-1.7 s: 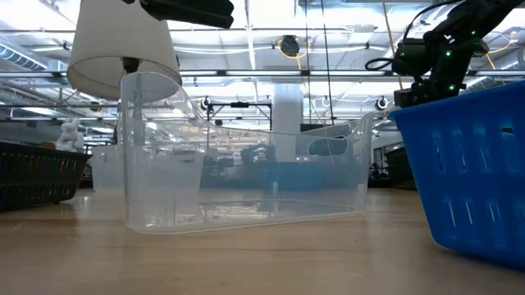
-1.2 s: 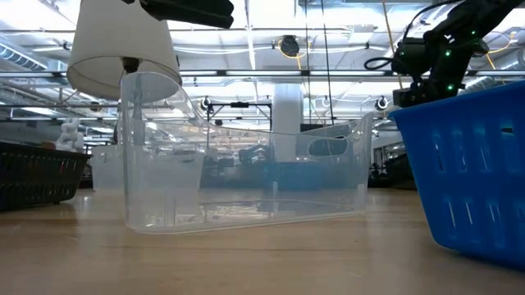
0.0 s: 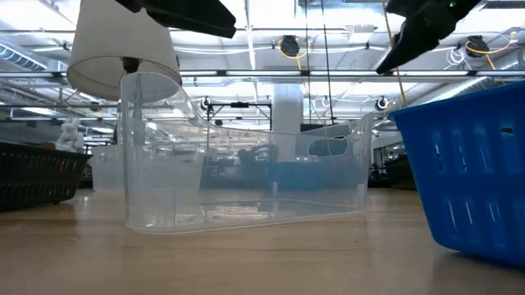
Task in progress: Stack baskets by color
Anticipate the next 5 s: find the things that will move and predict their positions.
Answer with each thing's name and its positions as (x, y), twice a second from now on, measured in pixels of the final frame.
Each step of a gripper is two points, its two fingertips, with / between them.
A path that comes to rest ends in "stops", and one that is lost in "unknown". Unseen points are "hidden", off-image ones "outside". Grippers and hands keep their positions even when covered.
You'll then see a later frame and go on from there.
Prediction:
large clear plastic bin: (240, 167) (240, 167) (240, 167) (240, 167) (240, 167) (209, 126) (170, 76) (131, 25) (133, 32) (135, 39) (140, 42)
robot's left gripper: (236, 32)/(235, 25) (234, 30)/(232, 22) (201, 56)/(186, 50) (143, 62)/(91, 47) (145, 96)/(95, 98) (115, 125)/(97, 130) (39, 37)/(36, 37) outside outside outside outside
robot's right gripper: (378, 77)/(376, 78) (392, 124)/(395, 121) (358, 103)/(358, 105) (394, 82)/(391, 85) (395, 80)/(393, 83) (357, 46)/(354, 51) outside outside outside outside outside

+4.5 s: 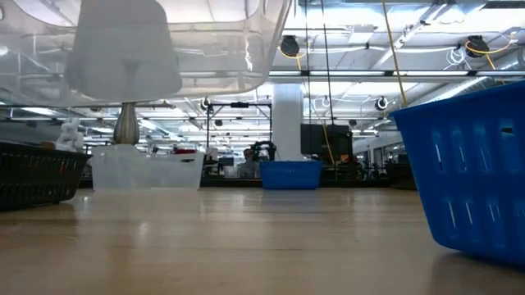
large clear plastic bin: (135, 39) (140, 42) (138, 43) (146, 36) (167, 34) (218, 26) (262, 17) (349, 38) (443, 54) (480, 47) (490, 52)

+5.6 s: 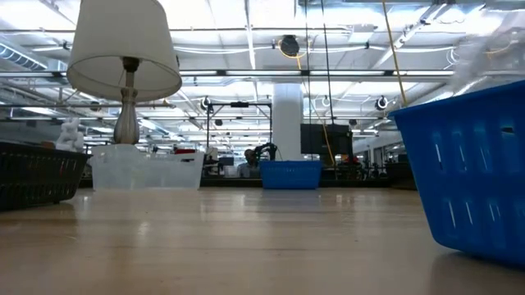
large clear plastic bin: (502, 57) (482, 57) (463, 57) (451, 54) (448, 51) (443, 54) (433, 48) (431, 59) (357, 135) (357, 170) (349, 170)
blue slotted basket: (480, 174) (480, 174) (480, 174) (480, 174) (480, 174) (480, 174) (480, 174) (480, 174) (507, 171) stops
robot's left gripper: outside outside outside outside outside outside outside outside outside (300, 87)/(300, 87) (239, 155)/(240, 156)
robot's right gripper: outside outside outside outside outside outside outside outside outside outside/(440, 2) (379, 34)/(365, 29)

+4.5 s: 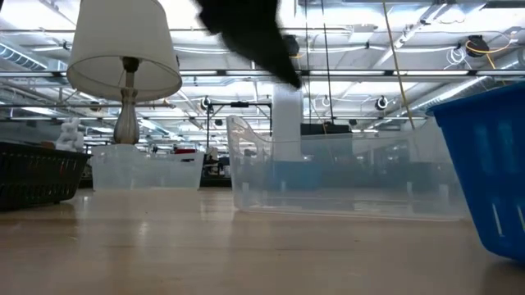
large clear plastic bin: (357, 170) (349, 170) (409, 166) (410, 166) (410, 164) (410, 156) (435, 84) (455, 31) hidden hidden hidden
robot's left gripper: (300, 87)/(300, 87) (239, 155)/(240, 156) (301, 154)/(302, 155) (315, 142)/(316, 143) (324, 135)/(324, 135) (325, 134)/(325, 134) (324, 135)/(325, 136) (319, 134)/(320, 134) (322, 132)/(323, 132) (326, 125)/(327, 124) (330, 118)/(331, 118)
robot's right gripper: outside/(440, 2) (379, 34)/(365, 29) (355, 96)/(348, 92) (365, 144)/(360, 144) (372, 165)/(367, 163) (367, 140)/(367, 140) (371, 83)/(371, 83) (429, 10)/(429, 10) outside outside outside

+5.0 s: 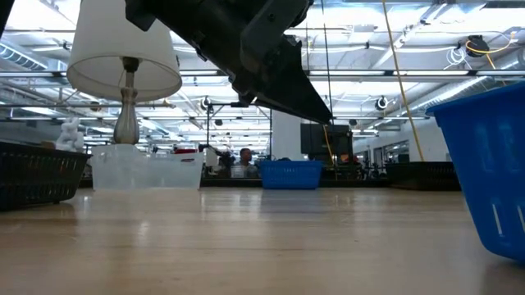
robot's left gripper: (330, 118)/(331, 118) (330, 119)/(330, 118) (330, 119)/(330, 118) (329, 119)/(330, 118) (329, 119)/(330, 118) (329, 119)/(330, 119) (329, 119)/(330, 119) (326, 112)/(327, 111) (269, 49)/(270, 48) (197, 84)/(200, 84) (190, 141)/(200, 145)
robot's right gripper: outside outside outside outside outside outside outside outside (513, 4)/(494, 14) (435, 3)/(424, 7) (419, 1)/(410, 5)

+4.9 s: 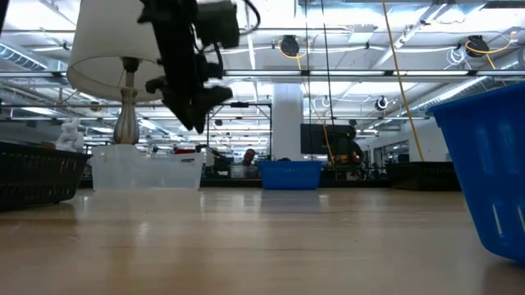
frosted white plastic bin: (147, 169) (147, 169) (147, 169) (157, 167) (190, 134) (239, 116) (290, 105) (341, 94) (353, 92) (361, 93) (372, 93)
robot's left gripper: (192, 132)/(201, 135) (188, 152)/(200, 156) (195, 155)/(208, 159) (209, 168)/(211, 169) (238, 137)/(238, 137) (274, 69)/(273, 69) (329, 118)/(329, 118) (338, 99)/(337, 99) (336, 99)/(336, 99) (330, 103)/(328, 104) (330, 105)/(330, 105)
robot's right gripper: (419, 0)/(410, 4) (420, 0)/(410, 5) outside/(414, 4) outside/(414, 4) (409, 6)/(401, 10) (358, 4)/(354, 10) (331, 48)/(325, 50) (313, 48)/(310, 50) (304, 84)/(304, 81) (330, 86)/(328, 84) (334, 80)/(329, 78)

